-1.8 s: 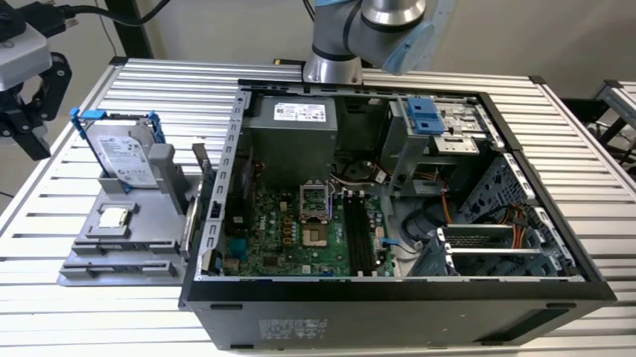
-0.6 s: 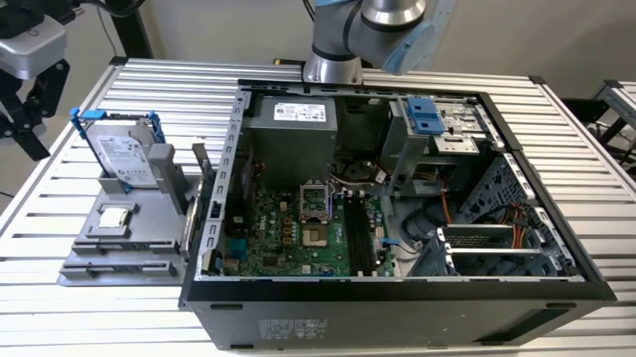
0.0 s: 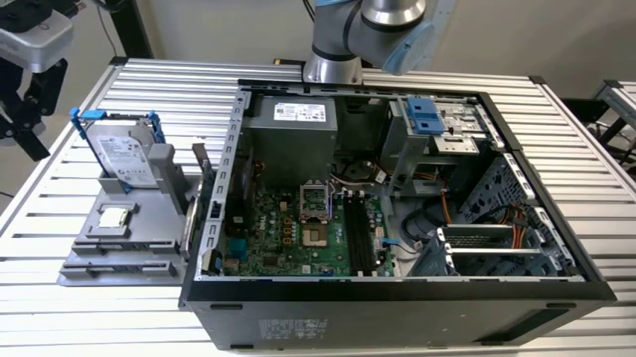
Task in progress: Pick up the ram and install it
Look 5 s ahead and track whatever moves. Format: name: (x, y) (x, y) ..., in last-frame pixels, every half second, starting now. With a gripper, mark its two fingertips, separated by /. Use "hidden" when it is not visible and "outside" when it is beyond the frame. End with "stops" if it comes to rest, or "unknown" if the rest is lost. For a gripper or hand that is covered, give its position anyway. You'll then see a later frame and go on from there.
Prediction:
gripper: (39, 152)/(39, 152) (38, 152)/(38, 152) (37, 152)/(37, 152) (38, 152)/(38, 152) (38, 153)/(38, 153) (38, 154)/(38, 154) (39, 156)/(39, 156) (40, 157)/(40, 157) (41, 160)/(41, 160) (43, 163)/(43, 163) (46, 164)/(46, 164)

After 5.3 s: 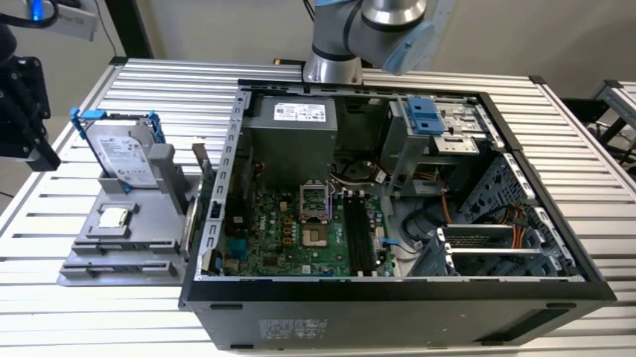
gripper: (48, 164)/(48, 164) (48, 164)/(48, 164) (48, 164)/(48, 164) (48, 164)/(48, 164) (55, 127)/(25, 189) (55, 127)/(25, 189) (55, 128)/(25, 190) (56, 135)/(25, 196) (58, 140)/(27, 201) (62, 144)/(32, 205) (66, 144)/(39, 205)

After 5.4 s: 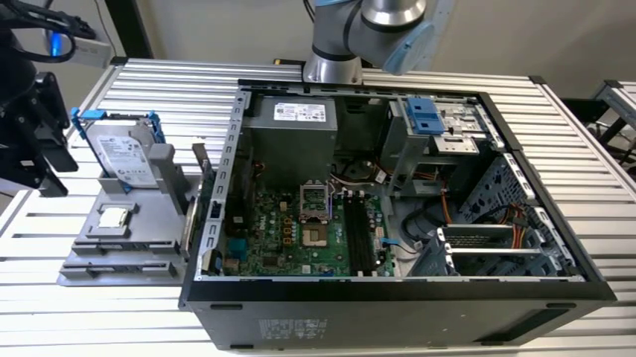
gripper: (69, 145)/(42, 205) (73, 149)/(44, 210) (75, 153)/(48, 213) (77, 158)/(50, 218) (79, 162)/(52, 222) (80, 165)/(53, 224) (81, 168)/(54, 227) (82, 172)/(56, 231) (84, 176)/(59, 235) (86, 180)/(61, 238) (89, 183)/(64, 241)

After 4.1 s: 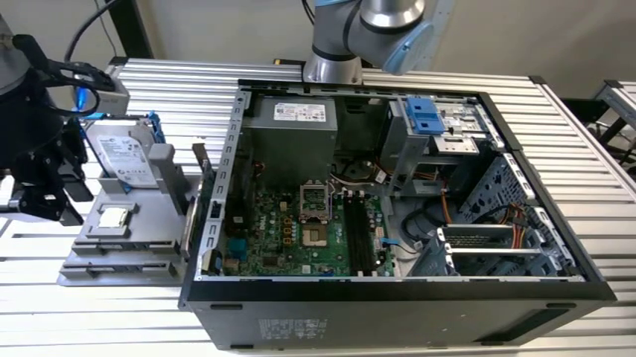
gripper: (85, 177)/(59, 236) (87, 180)/(62, 239) (89, 184)/(65, 242) (92, 189)/(68, 246) (94, 193)/(71, 250) (97, 197)/(75, 254) (99, 201)/(78, 258) (100, 208)/(79, 265) (101, 215)/(80, 272) (103, 220)/(81, 278) (105, 224)/(84, 281)

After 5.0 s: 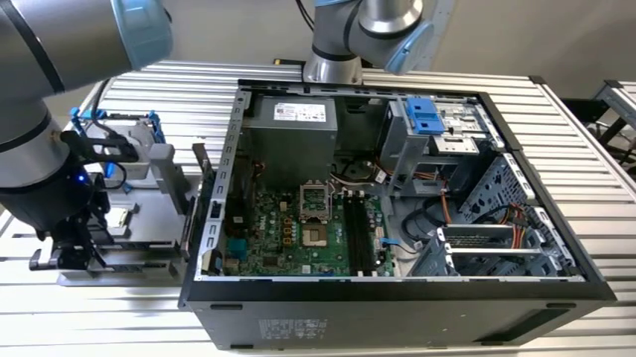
gripper: (105, 224)/(84, 281) (107, 227)/(86, 284) (109, 230)/(88, 287) (109, 232)/(88, 289) (110, 234)/(89, 291) (111, 235)/(89, 291) (112, 236)/(90, 292) (113, 236)/(91, 293) (113, 236)/(91, 293) (106, 267)/(106, 267) (106, 267)/(106, 267)

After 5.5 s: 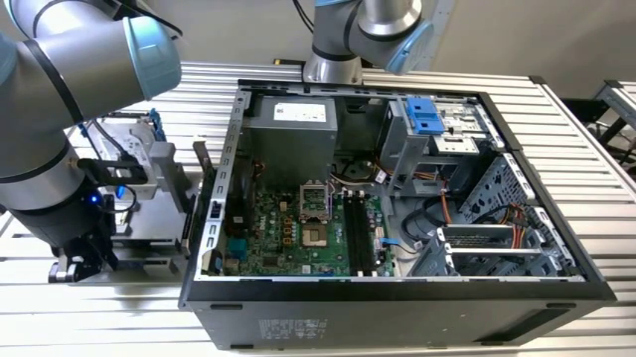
RAM stick: (117, 267) (117, 266) (115, 265) (113, 263) (111, 261) (109, 258) (106, 256) (105, 255) stops
gripper: (106, 267)/(106, 267) (106, 267)/(106, 267) (105, 266)/(105, 266) (103, 264)/(103, 264) (101, 262)/(101, 262) (99, 259)/(99, 259) stops

